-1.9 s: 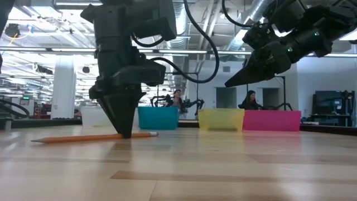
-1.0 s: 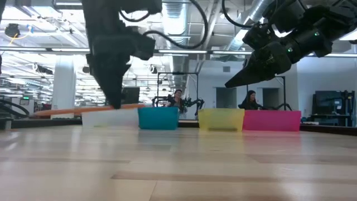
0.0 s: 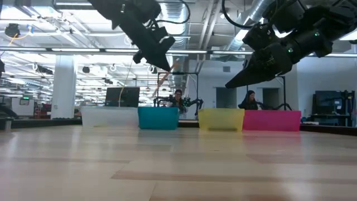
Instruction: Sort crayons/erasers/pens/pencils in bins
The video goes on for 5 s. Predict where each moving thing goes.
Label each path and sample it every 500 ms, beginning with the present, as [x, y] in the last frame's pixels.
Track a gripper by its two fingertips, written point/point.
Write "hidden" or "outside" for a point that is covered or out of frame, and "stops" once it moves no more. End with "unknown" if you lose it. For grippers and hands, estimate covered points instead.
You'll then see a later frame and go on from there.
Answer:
orange pencil: [166, 77] [170, 99] [172, 108] [172, 108] [173, 107] [174, 106] [176, 97] [165, 107] hidden hidden hidden
robot's left gripper: [168, 70]/[169, 70] [165, 100]/[165, 100] [166, 100]/[166, 100] [161, 101]/[162, 104] [162, 107]/[162, 111] [160, 110]/[160, 110] [165, 100]/[166, 100] [156, 110]/[156, 110] [151, 112]/[154, 112] [160, 81]/[160, 81] [152, 58]/[152, 58]
robot's right gripper: [228, 85]/[227, 85] [228, 87]/[228, 87] [228, 87]/[228, 87] [228, 87]/[228, 87] [228, 88]/[228, 88] [229, 89]/[229, 89] [230, 90]/[230, 90] [230, 90]/[230, 90] [230, 91]/[230, 91] [244, 95]/[244, 95] [304, 94]/[305, 94]

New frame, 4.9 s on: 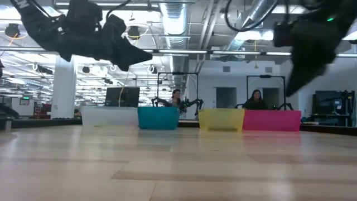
purple eraser: hidden hidden hidden hidden hidden hidden hidden hidden hidden [325, 134] [265, 123]
robot's left gripper: [153, 58]/[153, 58] [152, 57]/[152, 57] [153, 49]/[153, 49] [153, 47]/[153, 47] [155, 48]/[155, 48] [151, 71]/[151, 70] [151, 72]/[151, 69] [151, 75]/[150, 72] [150, 76]/[150, 73] [150, 76]/[149, 73] [147, 77]/[147, 72]
robot's right gripper: [286, 93]/[286, 93] outside outside outside outside outside outside outside outside [351, 135]/[354, 133] [270, 124]/[271, 121]

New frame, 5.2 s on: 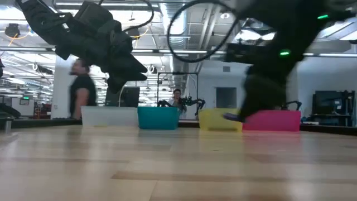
purple eraser: [235, 118] [175, 79] [162, 65] [161, 64] [161, 65] [162, 65] [139, 83] [125, 94] hidden hidden hidden
robot's left gripper: [146, 78]/[146, 73] [148, 77]/[151, 65] [151, 73]/[154, 61] [154, 69]/[157, 57] [168, 71]/[170, 60] [169, 66]/[169, 63] [162, 73]/[162, 73] [118, 97]/[118, 97] [119, 112]/[120, 112] [115, 109]/[118, 109] [134, 69]/[135, 69]
robot's right gripper: [239, 118]/[240, 115] [180, 83]/[182, 81] [169, 70]/[170, 67] [168, 68]/[169, 65] [168, 68]/[168, 65] [168, 68]/[169, 65] [186, 72]/[188, 61] [222, 76]/[222, 76] [225, 84]/[225, 84] [226, 85]/[226, 85] [213, 78]/[213, 78]

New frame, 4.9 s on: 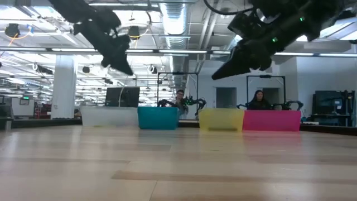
robot's left gripper: [130, 77]/[131, 76] [144, 48]/[144, 48] [142, 40]/[142, 40] [134, 41]/[134, 41] [117, 42]/[117, 42] [104, 42]/[104, 42] [100, 50]/[100, 50] [100, 58]/[100, 58] stops
robot's right gripper: [214, 77]/[214, 77] [220, 78]/[220, 78] [249, 70]/[249, 70] [266, 66]/[266, 66] [275, 63]/[275, 63] [273, 62]/[273, 62] [272, 66]/[272, 66] [272, 69]/[272, 69] stops

